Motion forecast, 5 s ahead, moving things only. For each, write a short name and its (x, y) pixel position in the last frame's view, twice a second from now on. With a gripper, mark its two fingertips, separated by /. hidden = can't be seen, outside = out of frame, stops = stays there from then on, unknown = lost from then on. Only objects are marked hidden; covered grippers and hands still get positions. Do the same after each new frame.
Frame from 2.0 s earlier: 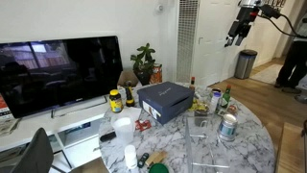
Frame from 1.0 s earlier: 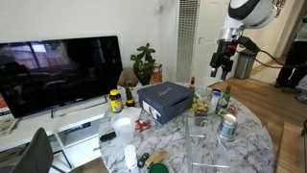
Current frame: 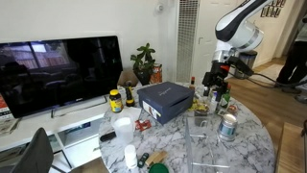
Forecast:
clear plastic tray: (205, 150) (205, 150) (205, 150) (205, 150) (205, 150) (205, 150) (205, 150) (205, 150) (200, 147) (196, 145) (198, 149)
gripper: (218, 102)/(207, 97) (222, 115)/(212, 110) (223, 129)/(215, 122) (217, 133)/(209, 123) (216, 133)/(208, 123) (216, 133)/(208, 123) (216, 133)/(207, 123) (211, 132)/(203, 123) (204, 129)/(200, 126) (195, 126)/(194, 125) (193, 127)/(192, 127)

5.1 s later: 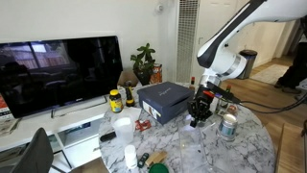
clear plastic tray: (199, 150) (202, 153) (201, 152) (205, 146) stops
gripper: (194, 128)/(193, 127) (192, 130)/(191, 129) (187, 132)/(186, 132) (187, 133)/(186, 133) (186, 134)/(182, 135) (189, 124)/(178, 128) (211, 109)/(198, 112) (218, 100)/(205, 100) (216, 99)/(205, 101) (213, 99)/(203, 101) (212, 100)/(204, 103)

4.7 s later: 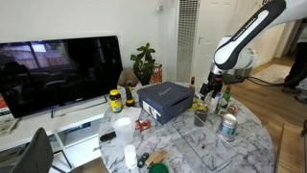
clear cup with dark contents: (201, 116) (201, 116) (201, 116) (200, 114) (201, 108) (205, 103) (206, 106) (200, 116) (194, 126) (191, 132) (190, 133)
gripper: (213, 98)/(203, 101) (212, 102)/(204, 105) (208, 106)/(205, 108) (205, 107)/(204, 107) (205, 102)/(205, 102) (209, 93)/(208, 93) (210, 97)/(210, 97) (201, 109)/(201, 109) (196, 117)/(196, 117) (194, 124)/(194, 124) (192, 125)/(192, 125)

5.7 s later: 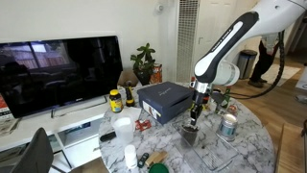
gripper: (193, 125)/(193, 125) (195, 126)/(195, 126) (196, 124)/(194, 127) (199, 116)/(195, 120) (210, 103)/(204, 103) (228, 102)/(218, 99) (230, 103)/(219, 100) (234, 112)/(220, 109) (238, 117)/(222, 113) (241, 120)/(224, 117) (239, 123)/(222, 120)

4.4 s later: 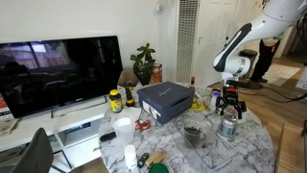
silver can with teal label: (227, 127) (227, 127) (227, 126) (224, 125) (220, 124) (217, 124) (216, 124) (216, 124) (216, 124) (214, 122) (210, 116)
gripper: (240, 119)/(224, 116) (240, 123)/(223, 119) (237, 123)/(222, 120) (234, 121)/(220, 118) (227, 115)/(214, 113) (225, 114)/(210, 112) (232, 116)/(215, 113) (229, 120)/(212, 116) (228, 123)/(211, 120) (225, 122)/(211, 119) (219, 117)/(206, 114)

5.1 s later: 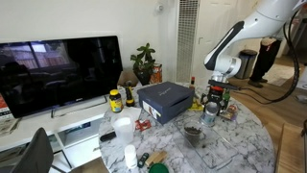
gripper: (218, 117)/(205, 113) (217, 116)/(204, 112) (221, 118)/(206, 114) (225, 113)/(209, 107) (228, 113)/(211, 107) (224, 115)/(208, 109) (219, 111)/(204, 104) (215, 108)/(203, 101) (216, 108)/(203, 100) (215, 109)/(202, 102) (212, 112)/(201, 106)

